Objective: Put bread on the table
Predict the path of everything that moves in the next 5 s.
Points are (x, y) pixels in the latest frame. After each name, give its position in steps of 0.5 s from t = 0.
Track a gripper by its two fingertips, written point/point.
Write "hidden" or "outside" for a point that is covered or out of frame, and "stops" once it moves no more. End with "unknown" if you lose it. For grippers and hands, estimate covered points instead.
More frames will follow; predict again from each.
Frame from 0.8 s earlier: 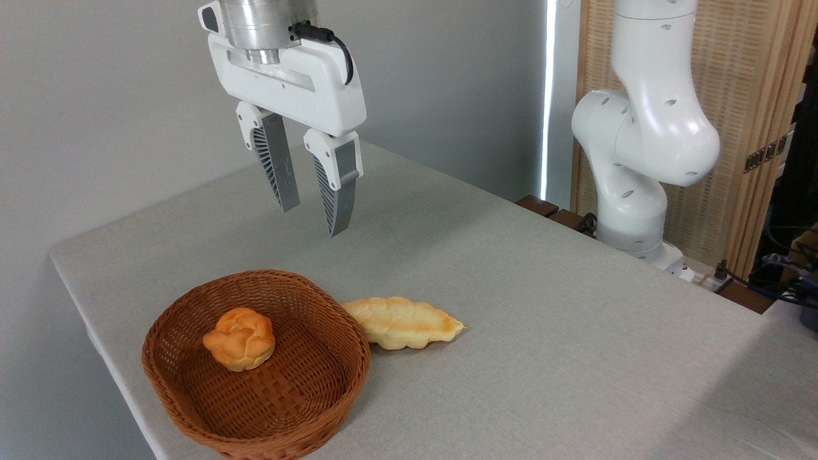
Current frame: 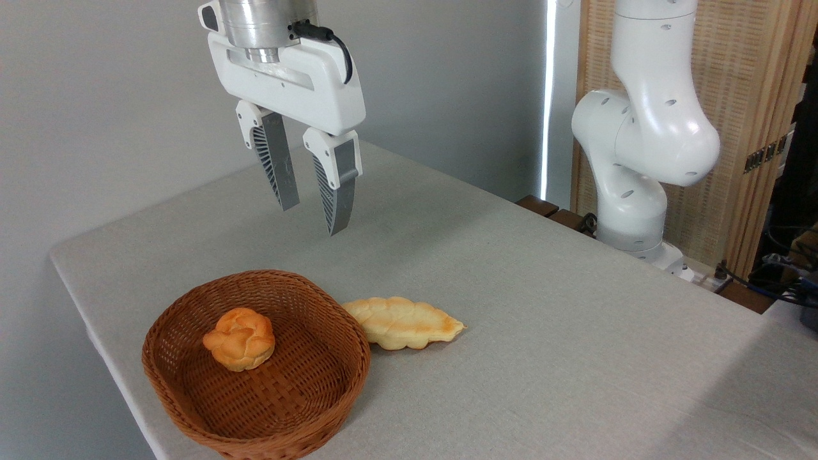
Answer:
round orange bread roll: (240, 339) (240, 339) (240, 339) (240, 339) (240, 339) (240, 339) (240, 339) (238, 339) (238, 327) (277, 278) (351, 234)
robot gripper: (291, 208)/(339, 233) (286, 204)/(333, 230) (271, 203)/(318, 231) (229, 219)/(273, 252) (232, 257)/(269, 290) (234, 296)/(266, 327) (235, 320)/(262, 350) (236, 323)/(257, 350) (237, 313)/(255, 338) (275, 265)/(295, 287) (345, 221)/(369, 242)

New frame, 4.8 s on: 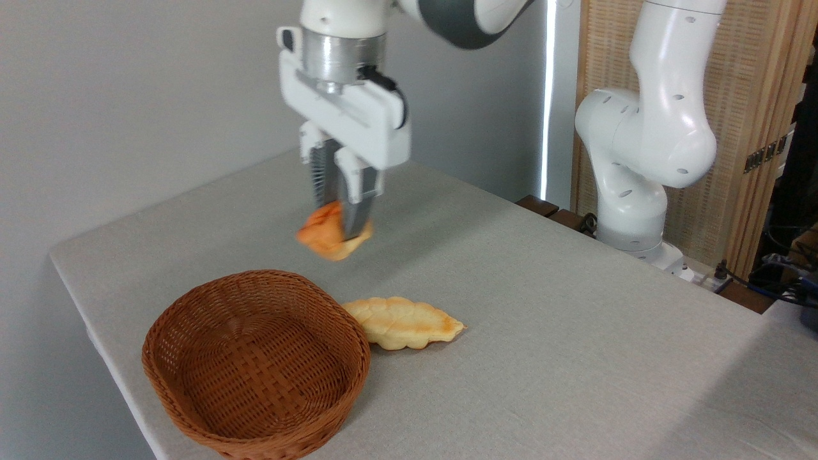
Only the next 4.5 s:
round orange bread roll: (334, 230) (377, 240) (420, 250) (434, 257) (447, 271) stops
robot gripper: (329, 217)/(353, 238) (370, 228)/(394, 249) (412, 238)/(435, 260) (413, 234)/(438, 258) (394, 217)/(423, 249) (326, 199)/(363, 232) (288, 200)/(328, 231) (287, 205)/(327, 235) (287, 209)/(330, 239) (288, 213)/(332, 243)

